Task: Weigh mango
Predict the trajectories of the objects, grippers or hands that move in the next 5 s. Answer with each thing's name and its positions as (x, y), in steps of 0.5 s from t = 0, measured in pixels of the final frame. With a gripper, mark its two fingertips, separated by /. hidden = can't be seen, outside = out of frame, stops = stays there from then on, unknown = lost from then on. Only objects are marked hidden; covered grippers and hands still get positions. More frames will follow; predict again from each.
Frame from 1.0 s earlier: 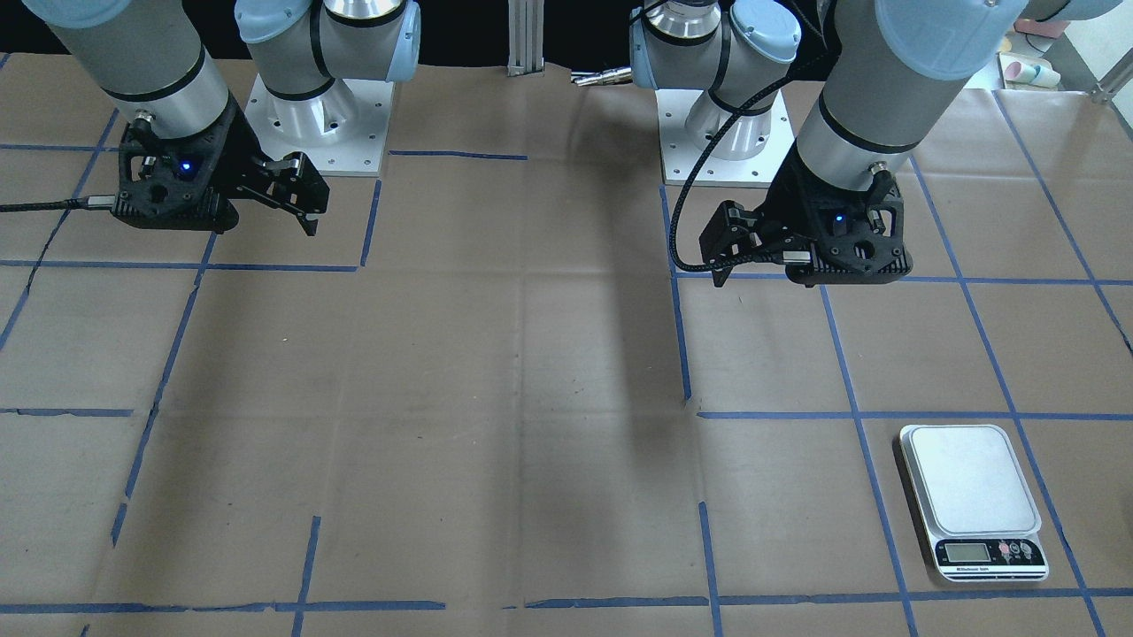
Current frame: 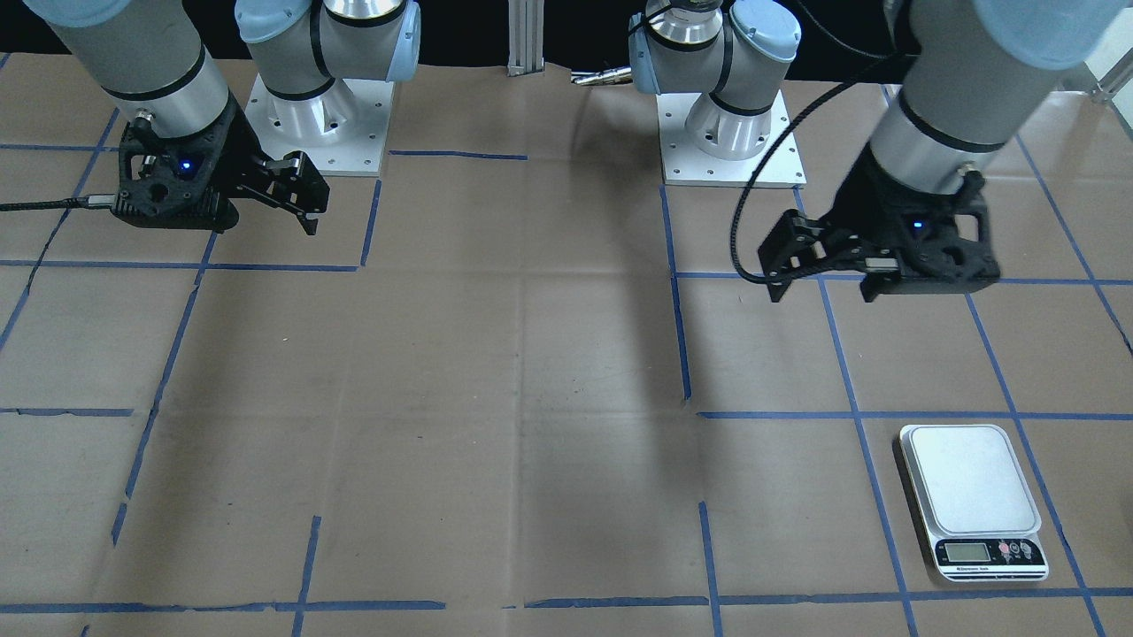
robot's left gripper: (857, 298)/(774, 297) (1062, 352)/(983, 350) outside outside outside outside outside outside outside/(1113, 519) (1082, 473)/(1039, 478) (1010, 486)/(968, 491)

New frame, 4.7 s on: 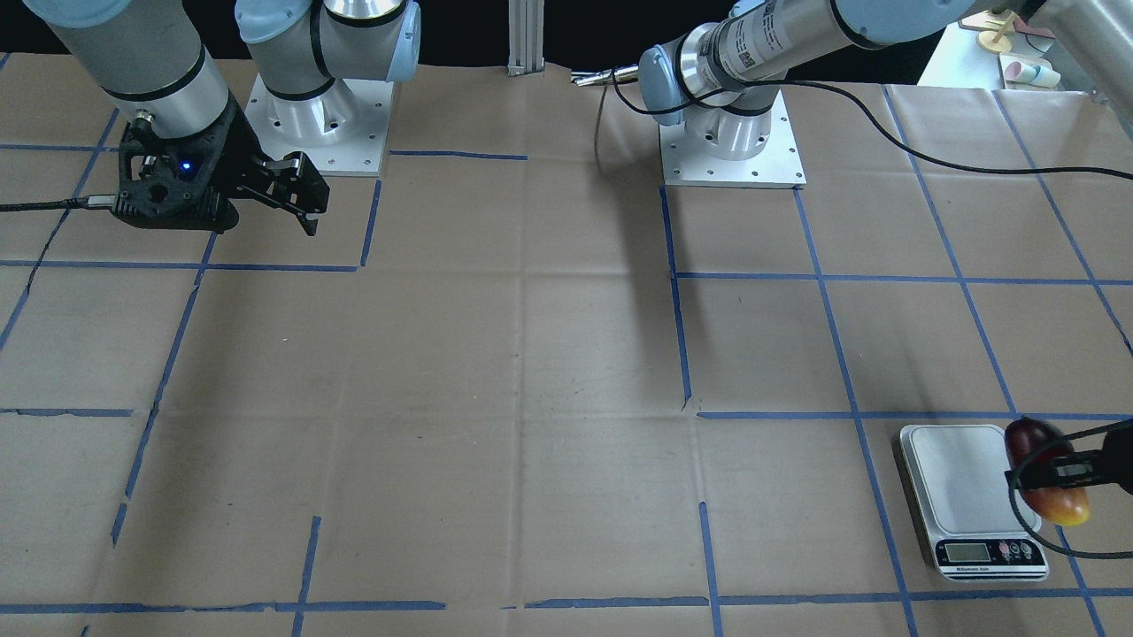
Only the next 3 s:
red-yellow mango: (1046, 472) (1023, 475) (1000, 477) stops
robot's left gripper: (1050, 477)/(1007, 482) (997, 485)/(956, 490) (1042, 489)/(979, 498) (1050, 432)/(979, 446) (918, 331)/(841, 345) (818, 302)/(737, 306) (813, 293)/(730, 295)

